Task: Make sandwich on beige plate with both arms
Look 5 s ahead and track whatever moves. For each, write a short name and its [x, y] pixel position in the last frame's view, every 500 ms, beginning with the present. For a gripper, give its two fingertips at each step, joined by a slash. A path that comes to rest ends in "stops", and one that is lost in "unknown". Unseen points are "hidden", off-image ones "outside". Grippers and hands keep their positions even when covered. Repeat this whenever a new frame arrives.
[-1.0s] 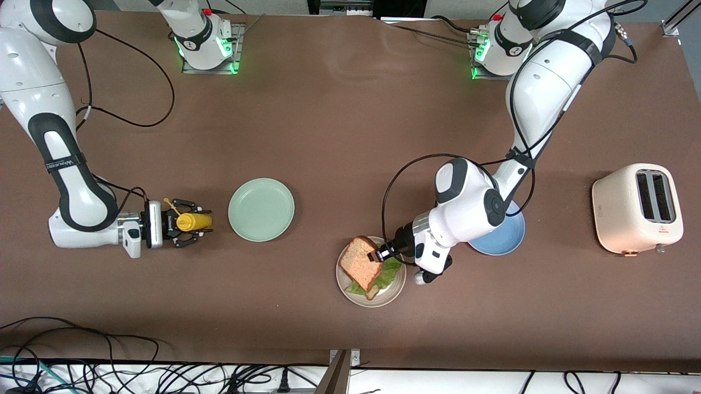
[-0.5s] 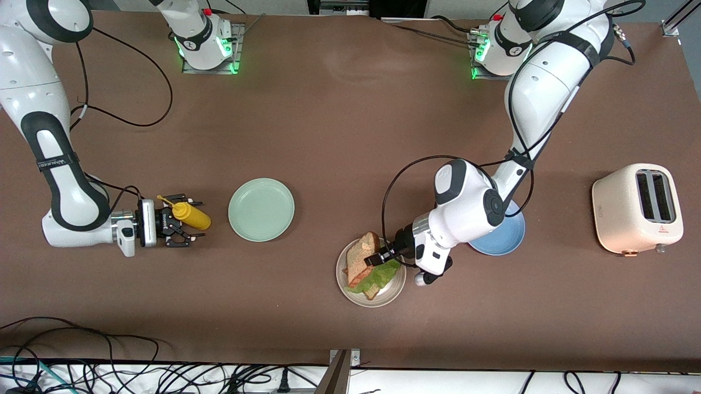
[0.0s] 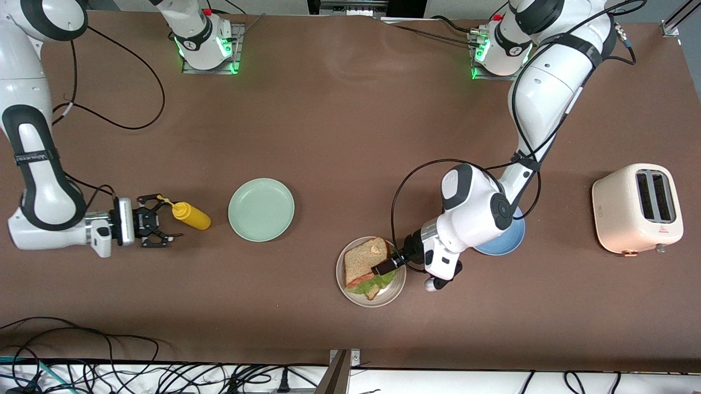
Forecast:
robot's left gripper: [372, 270]/[391, 257] [386, 279]/[405, 266] [397, 282]/[416, 268] [452, 270]/[473, 254] [524, 229]/[554, 219] [555, 192]/[599, 191] [556, 192]/[599, 191] [555, 198]/[597, 197] stops
robot's right gripper: [183, 232]/[179, 204] [134, 237]/[134, 206] [97, 244]/[106, 210] [76, 222]/[102, 190] [78, 195]/[114, 176] [94, 161]/[133, 151] [91, 157]/[132, 145] [90, 160]/[132, 151] [85, 158]/[126, 150] [82, 155]/[124, 148] [91, 156]/[132, 148]

